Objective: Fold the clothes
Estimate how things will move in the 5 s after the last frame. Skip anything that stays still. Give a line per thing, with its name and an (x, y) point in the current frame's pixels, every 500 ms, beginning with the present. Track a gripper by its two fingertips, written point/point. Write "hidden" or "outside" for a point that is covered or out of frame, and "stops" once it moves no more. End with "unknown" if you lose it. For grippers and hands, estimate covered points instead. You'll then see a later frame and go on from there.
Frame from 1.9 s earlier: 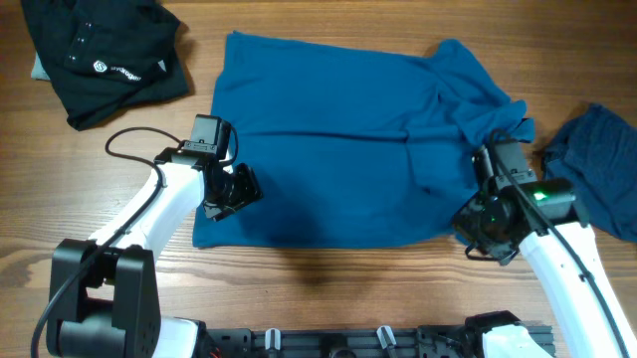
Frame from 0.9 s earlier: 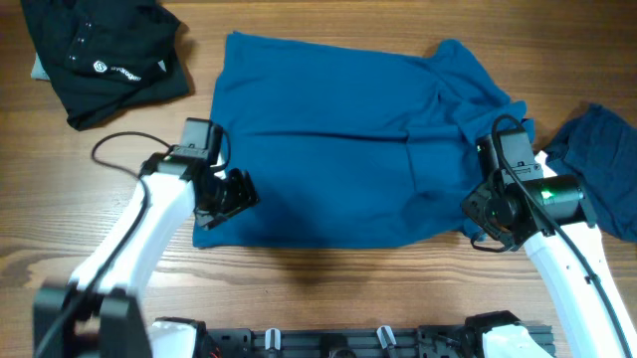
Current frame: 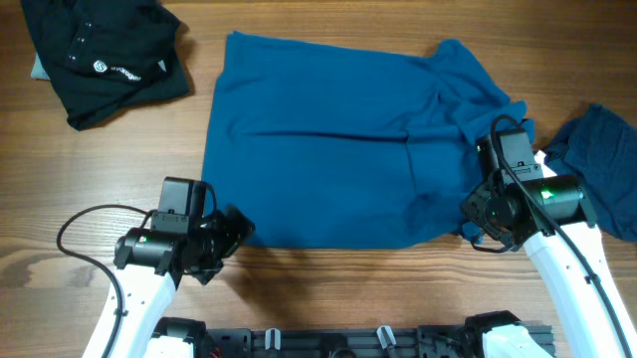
robot's left gripper: (222, 257)/(252, 224) (218, 256)/(236, 217) (220, 253)/(235, 218) (224, 241)/(224, 241) (218, 253)/(218, 253) (214, 235)/(214, 235) (202, 227)/(202, 227) stops
robot's right gripper: (490, 215)/(491, 217) (487, 216)/(489, 217) (486, 216)/(488, 218) (486, 216)/(488, 218) (489, 227)/(490, 227) (483, 198)/(491, 204) (489, 203)/(500, 211) (448, 224)/(477, 241) (422, 253)/(451, 267) (431, 252)/(460, 269) (428, 243)/(454, 259)

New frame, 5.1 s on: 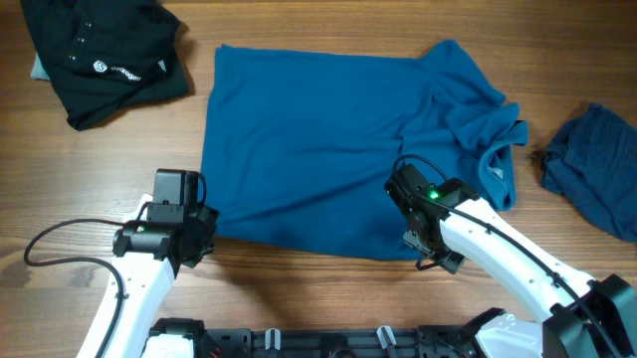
blue polo shirt: (353, 151) (353, 152) (353, 152) (354, 150) (354, 145) (354, 139) (353, 132) stops
robot's left gripper: (202, 228)/(202, 227) (201, 230)/(202, 228) (200, 230)/(201, 228) (200, 235)/(200, 235) (194, 229)/(194, 229) (186, 210)/(186, 210) (195, 200)/(195, 200) (207, 194)/(207, 194) (207, 187)/(207, 187) (205, 189)/(207, 185) (202, 186)/(210, 175)
robot's right gripper: (430, 243)/(454, 258) (441, 246)/(452, 252) (452, 258)/(452, 258) (453, 250)/(453, 250) (477, 228)/(478, 228) (486, 209)/(486, 209) (506, 187)/(507, 187) (508, 175)/(508, 175) (497, 177)/(498, 178) (492, 175)/(493, 176) (473, 157)/(498, 174)

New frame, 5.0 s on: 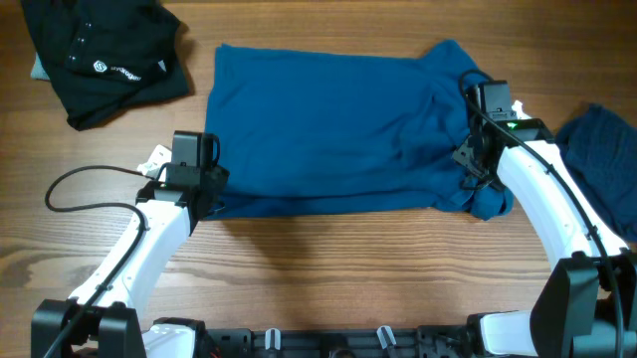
robot's left gripper: (202, 186)/(210, 175) (189, 190)/(218, 162) (187, 197)/(223, 164) (180, 218)/(216, 182) (180, 221)/(216, 186) (181, 223)/(217, 188) (183, 225)/(219, 189) (191, 218)/(229, 187) (233, 206)/(260, 190) (263, 190)/(263, 190) (246, 181)/(246, 181)
robot's right gripper: (473, 157)/(498, 174) (471, 142)/(519, 167) (372, 159)/(414, 173) (371, 164)/(399, 194) (366, 169)/(390, 196) (368, 167)/(383, 184) (372, 154)/(376, 159) (381, 153)/(390, 160) (377, 169)/(387, 174) (378, 177)/(388, 182) (378, 177)/(389, 183)

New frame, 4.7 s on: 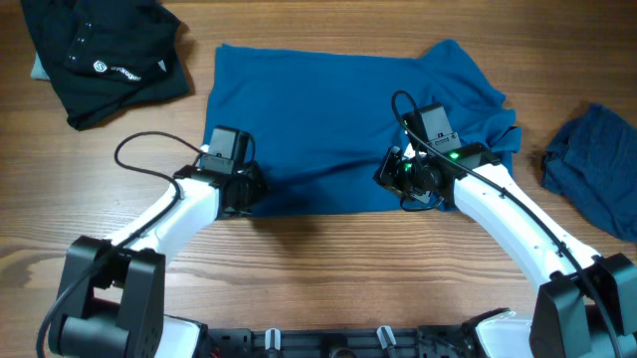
robot's left gripper: (257, 189)/(257, 189) (245, 176)/(246, 175) (227, 172)/(231, 170) (237, 169)/(242, 166) (252, 186)/(276, 174) (252, 193)/(286, 176) stops
robot's right gripper: (378, 177)/(389, 183) (379, 179)/(389, 184) (397, 193)/(408, 198) (392, 183)/(406, 186) (406, 181)/(421, 188) (437, 174)/(452, 183) (455, 161)/(471, 171) (455, 129)/(485, 142) (441, 143)/(465, 155) (447, 145)/(469, 158) (446, 150)/(466, 162)

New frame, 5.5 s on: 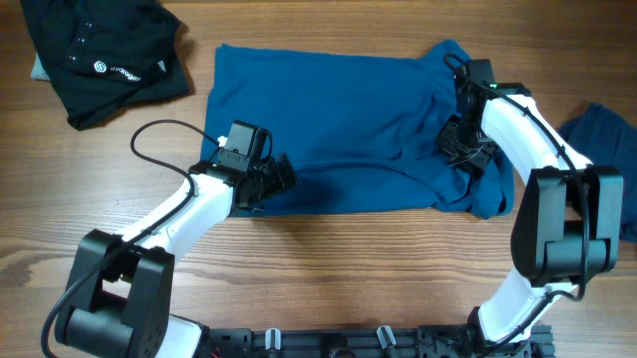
robot's left gripper: (252, 192)/(290, 174) (252, 192)/(290, 174) (252, 192)/(290, 174) (252, 193)/(290, 174) (252, 192)/(290, 174) (252, 192)/(290, 174) (252, 192)/(290, 174) (245, 190)/(284, 172) (240, 160)/(283, 145) (259, 137)/(286, 128) (248, 142)/(270, 133)
robot's right gripper: (456, 157)/(461, 161) (480, 151)/(483, 154) (516, 162)/(519, 164) (525, 158)/(536, 164) (494, 105)/(518, 116) (439, 153)/(458, 162) (461, 160)/(481, 173) (471, 152)/(493, 165) (470, 112)/(495, 126) (439, 118)/(441, 119) (460, 128)/(465, 130)

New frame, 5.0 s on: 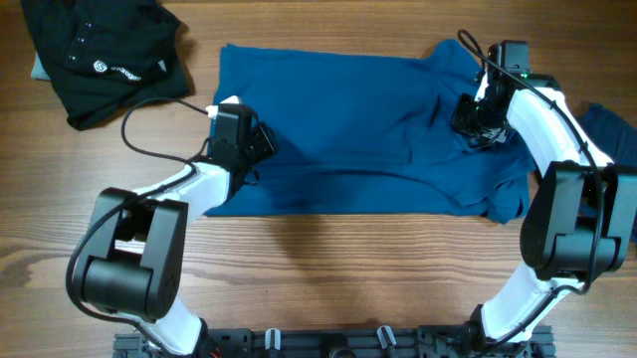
blue polo shirt: (366, 134) (366, 134) (368, 134) (365, 131) (348, 133) stops
robot's left gripper: (248, 142)/(270, 133) (246, 139)/(254, 135) (248, 134)/(248, 134) (227, 131)/(227, 131) (205, 137)/(224, 125) (192, 131)/(221, 112) (219, 130)/(225, 126) (226, 133)/(226, 133) (227, 130)/(227, 130) (227, 119)/(227, 119) (226, 113)/(226, 113)
robot's right gripper: (460, 128)/(465, 130) (474, 143)/(477, 144) (487, 145)/(490, 146) (490, 144)/(493, 146) (495, 127)/(496, 128) (436, 113)/(441, 114) (408, 107)/(411, 108) (403, 119)/(404, 120) (400, 117)/(401, 118) (397, 106)/(399, 107) (394, 100)/(396, 102)

